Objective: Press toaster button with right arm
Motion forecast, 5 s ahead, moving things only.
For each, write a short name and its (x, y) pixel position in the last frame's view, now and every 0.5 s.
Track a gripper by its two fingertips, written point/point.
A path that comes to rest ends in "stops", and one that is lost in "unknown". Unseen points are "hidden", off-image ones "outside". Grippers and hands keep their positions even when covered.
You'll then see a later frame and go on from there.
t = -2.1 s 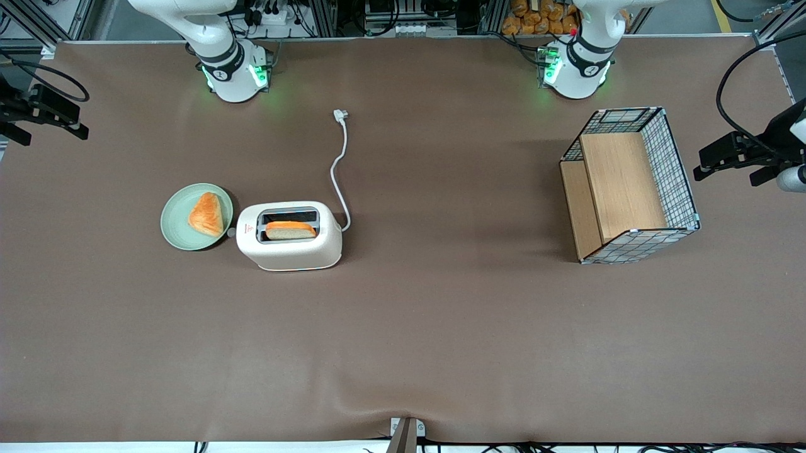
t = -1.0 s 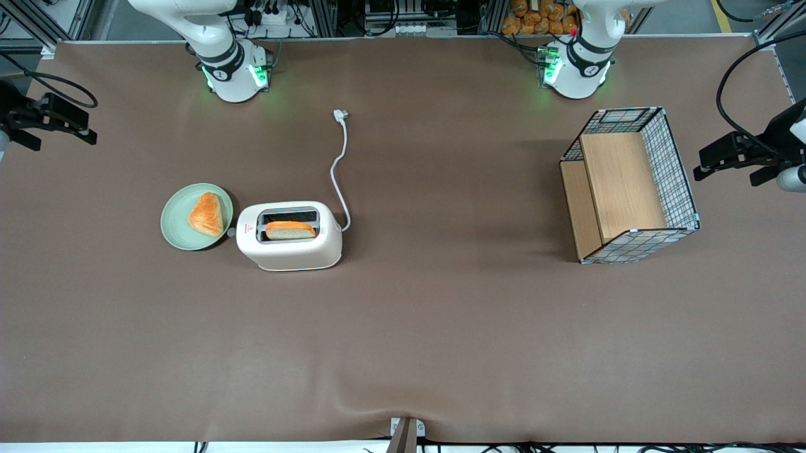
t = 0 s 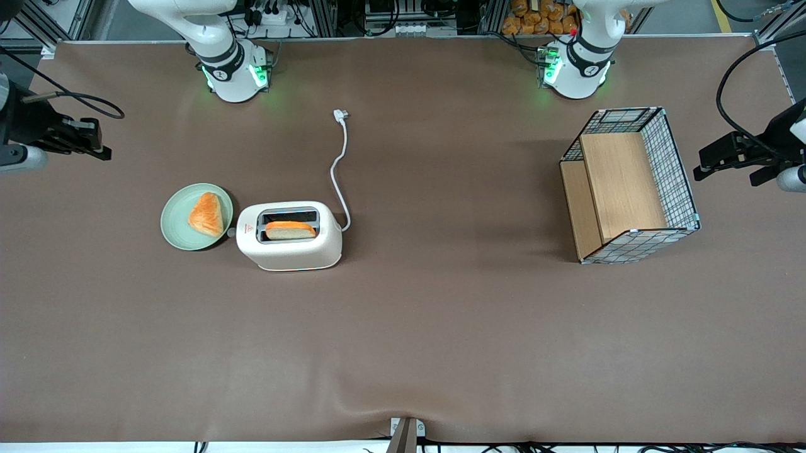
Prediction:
gripper: (109, 156)/(111, 155) (138, 168)/(138, 168) (162, 183)/(162, 182) (181, 203)/(181, 203) (199, 212)/(200, 212) (216, 227)/(216, 227) (225, 230)/(225, 229) (230, 231)/(231, 231) (235, 231)/(235, 231) stops

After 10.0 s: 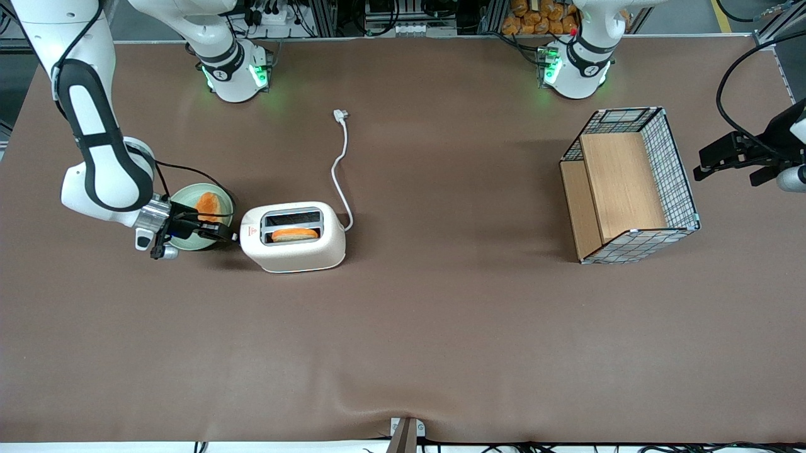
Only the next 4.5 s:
gripper: (246, 241)/(246, 241) (241, 240)/(241, 240) (228, 230)/(228, 230) (208, 219)/(208, 219) (173, 203)/(180, 201) (132, 192)/(155, 187) (90, 174)/(127, 166) (64, 166)/(110, 159) (42, 154)/(93, 147) (37, 152)/(88, 145)

